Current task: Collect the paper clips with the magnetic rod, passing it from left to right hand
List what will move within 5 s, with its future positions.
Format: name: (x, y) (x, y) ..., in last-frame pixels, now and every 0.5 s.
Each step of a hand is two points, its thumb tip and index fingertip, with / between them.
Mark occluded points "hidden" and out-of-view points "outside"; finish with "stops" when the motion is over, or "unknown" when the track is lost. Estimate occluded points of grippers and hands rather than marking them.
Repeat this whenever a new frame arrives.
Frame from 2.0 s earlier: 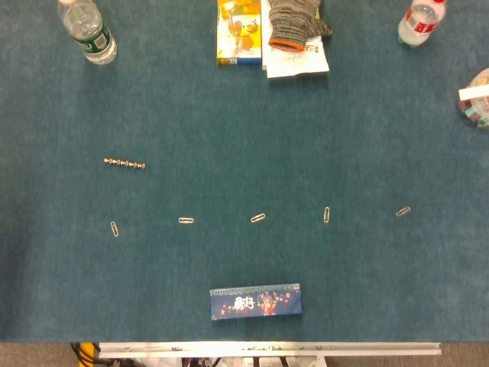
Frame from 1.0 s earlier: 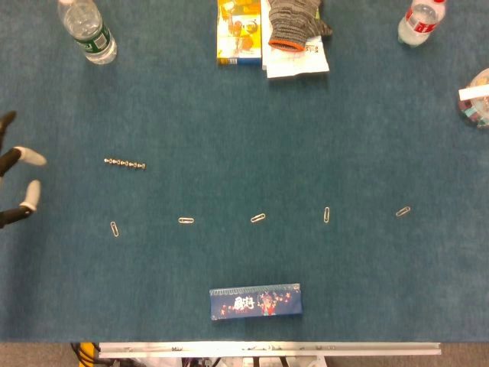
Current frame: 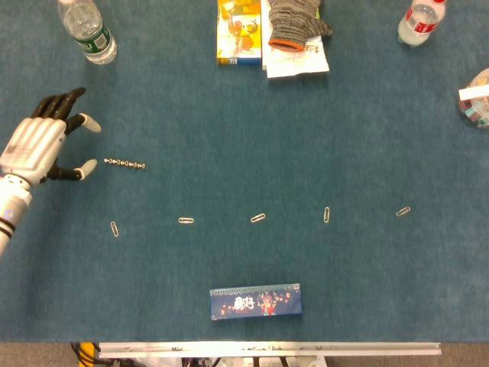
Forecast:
beaded metal magnetic rod: (125, 164) (125, 164) (125, 164) (125, 164) (125, 164) (125, 164) (125, 164) (124, 164) (122, 161) (113, 167) (99, 190)
left robot hand: (96, 161)/(99, 130) (111, 162)/(116, 138) (112, 170)/(117, 149) (116, 170)/(117, 155) (119, 168)/(121, 153) (120, 170)/(121, 155) (120, 167)/(120, 158) (118, 166)/(118, 159) (116, 166)/(115, 160) (108, 173)/(105, 167) (94, 196)/(91, 190)

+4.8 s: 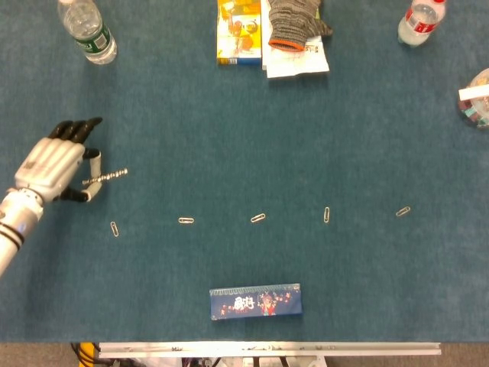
beaded metal magnetic rod: (105, 177) (91, 210) (83, 233) (84, 237) (92, 231) (115, 209) (139, 209) (156, 215) (161, 221) (163, 220) (165, 196)
silver paper clip: (115, 229) (115, 229) (115, 229) (115, 229) (117, 226) (139, 205) (163, 208) (180, 215) (183, 221) (186, 220) (189, 195)
silver paper clip: (186, 220) (186, 220) (186, 220) (186, 220) (186, 220) (186, 220) (186, 220) (186, 220) (186, 220) (188, 219) (190, 194)
left robot hand: (99, 183)/(96, 177) (86, 216)/(82, 209) (78, 238)/(74, 232) (79, 243)/(75, 236) (86, 237)/(83, 230) (109, 214)/(106, 207) (133, 214)/(130, 207) (149, 219)/(147, 212) (154, 224)/(151, 219) (156, 224)/(153, 218) (159, 201)/(156, 195)

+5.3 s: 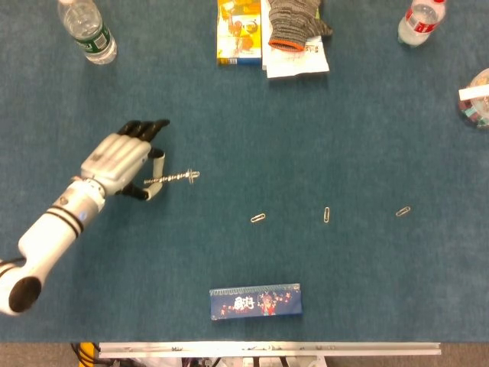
beaded metal magnetic rod: (167, 178) (194, 158) (227, 146) (250, 142) (261, 140) (261, 146) (256, 149) stops
silver paper clip: (190, 177) (218, 158) (251, 148) (273, 145) (280, 149) (273, 164) (266, 167) stops
silver paper clip: (192, 175) (219, 156) (253, 146) (275, 143) (282, 147) (275, 162) (266, 167) stops
left robot hand: (160, 183)/(157, 177) (187, 163)/(184, 157) (220, 150)/(217, 144) (242, 145)/(240, 139) (250, 140)/(259, 118) (214, 141)/(237, 91) (125, 152)/(138, 95) (33, 186)/(32, 124) outside outside outside
right robot hand: outside outside outside outside outside outside outside outside outside (408, 111)/(398, 94) (352, 109)/(326, 99)

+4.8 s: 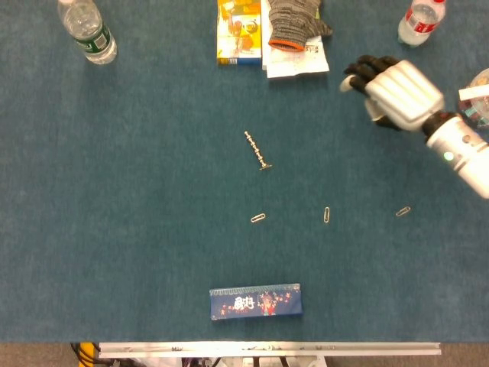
beaded metal magnetic rod: (256, 149) (256, 149) (256, 149) (256, 149) (256, 149) (256, 149) (257, 151) (258, 152) (258, 152) (263, 149) (266, 150)
right robot hand: (367, 102)/(343, 89) (329, 119)/(301, 112) (300, 132)/(274, 128) (284, 139)/(258, 136) (278, 142)/(253, 140) (277, 144)/(254, 142) (280, 142)/(262, 142) (273, 142)/(258, 144) (265, 144)/(252, 146) (270, 141)/(257, 142) (273, 137)/(264, 140)

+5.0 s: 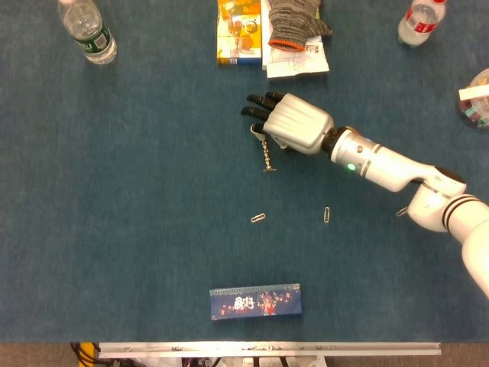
beaded metal magnetic rod: (266, 150) (266, 150) (274, 146) (276, 145) (276, 145) (280, 144) (289, 143) (290, 142) (291, 142) (298, 142) (300, 141)
silver paper clip: (270, 170) (270, 170) (285, 164) (289, 162) (289, 162) (290, 163) stops
silver paper clip: (270, 170) (270, 170) (286, 164) (290, 163) stops
right robot hand: (273, 137)/(264, 140) (270, 137)/(261, 140) (287, 132)/(278, 134) (279, 133)/(275, 137) (269, 137)/(265, 141) (276, 137)/(273, 140) (294, 132)/(291, 135) (290, 132)/(287, 135) (291, 133)/(287, 134) (306, 131)/(302, 133) (322, 126)/(319, 127)

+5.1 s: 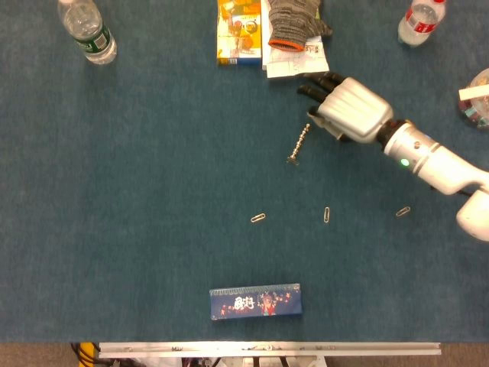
right robot hand: (325, 125)/(322, 125) (345, 134)/(336, 121) (344, 131)/(343, 123) (338, 138)/(332, 125) (320, 128)/(317, 125) (320, 135)/(310, 126) (316, 137)/(304, 126) (313, 138)/(300, 126) (310, 137)/(298, 127) (309, 136)/(300, 128) (308, 136)/(303, 130)

